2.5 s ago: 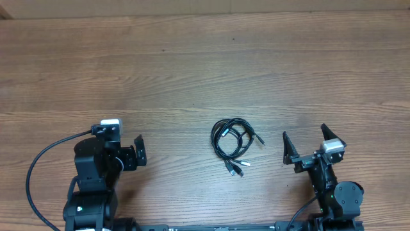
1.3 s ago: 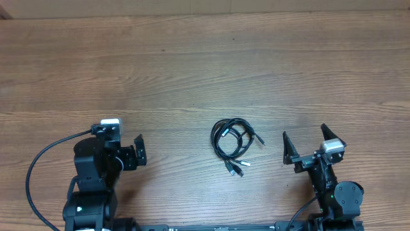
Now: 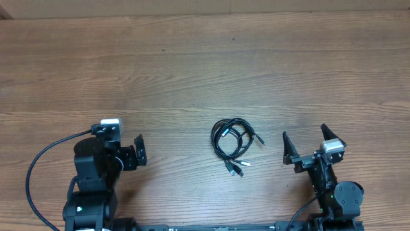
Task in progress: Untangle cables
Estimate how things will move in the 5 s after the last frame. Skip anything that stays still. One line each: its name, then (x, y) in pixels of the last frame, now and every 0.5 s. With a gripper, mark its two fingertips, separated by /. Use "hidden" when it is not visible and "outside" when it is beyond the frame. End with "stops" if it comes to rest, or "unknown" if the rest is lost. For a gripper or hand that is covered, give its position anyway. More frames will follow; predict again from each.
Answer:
robot's left gripper: (106, 138)/(141, 136) (106, 138)/(141, 136) (106, 138)/(141, 136) (107, 139)/(141, 137) (109, 140)/(142, 138) (111, 141)/(144, 140) (113, 133)/(145, 132) (123, 133)/(155, 134) (128, 132)/(160, 136) stops

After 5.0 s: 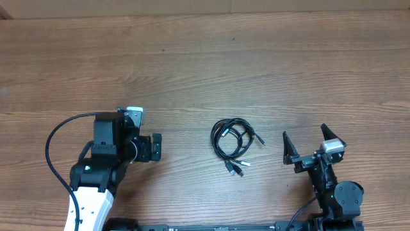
robot's left gripper: (128, 135)/(160, 138) (128, 135)/(160, 138) (128, 134)/(160, 137) (128, 134)/(160, 138) (132, 134)/(163, 139) (134, 134)/(165, 139) (134, 134)/(165, 139) (134, 134)/(165, 139) (134, 134)/(165, 139) (140, 136)/(171, 143) (160, 134)/(189, 148)

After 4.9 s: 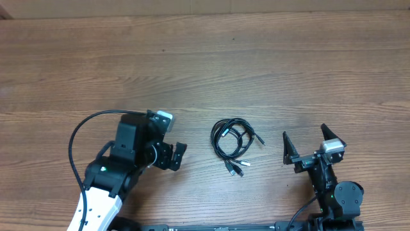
robot's left gripper: (157, 135)/(186, 147) (159, 131)/(189, 143) (160, 122)/(191, 134) (170, 123)/(200, 139) (170, 122)/(200, 138) (171, 123)/(201, 139) (174, 116)/(203, 131) (180, 98)/(211, 113) (190, 99)/(219, 114) (202, 115)/(227, 130) (200, 118)/(226, 134)

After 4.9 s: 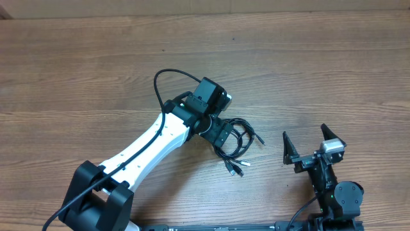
black cable bundle: (233, 141) (233, 141) (233, 141) (233, 141) (233, 141) (233, 142) (232, 143) (232, 145) (229, 141) (221, 120) (223, 120)
robot's left gripper: (201, 118)/(226, 134) (201, 118)/(226, 134) (200, 123)/(225, 138) (200, 132)/(221, 143) (206, 134)/(219, 140) (206, 134)/(219, 140) (210, 133)/(218, 137) (214, 135)/(217, 137) (213, 139)/(213, 139) (218, 111)/(218, 111) (212, 112)/(212, 112)

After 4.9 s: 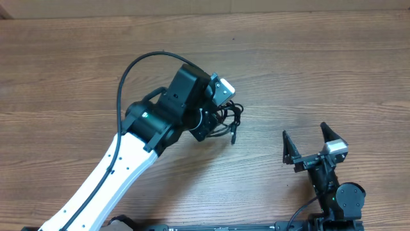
black cable bundle: (223, 121) (224, 117) (232, 121) (234, 125) (236, 127) (235, 119) (233, 113) (225, 108) (218, 106) (227, 99) (229, 101)
robot's left gripper: (213, 112)/(213, 113) (212, 110)/(212, 110) (221, 117)/(221, 117) (218, 125)/(218, 125) (225, 119)/(225, 119) (233, 114)/(233, 114) (225, 96)/(225, 96) (217, 92)/(218, 92) (212, 91)/(212, 92) (221, 87)/(221, 87) (226, 87)/(226, 87)
robot's right gripper: (285, 133)/(319, 124) (285, 147)/(317, 134) (267, 143)/(288, 124) (265, 129)/(279, 118) (264, 129)/(273, 121) (261, 137)/(267, 127) (262, 131)/(273, 121) (262, 130)/(275, 119) (260, 137)/(268, 124) (254, 131)/(262, 123) (241, 131)/(247, 126)

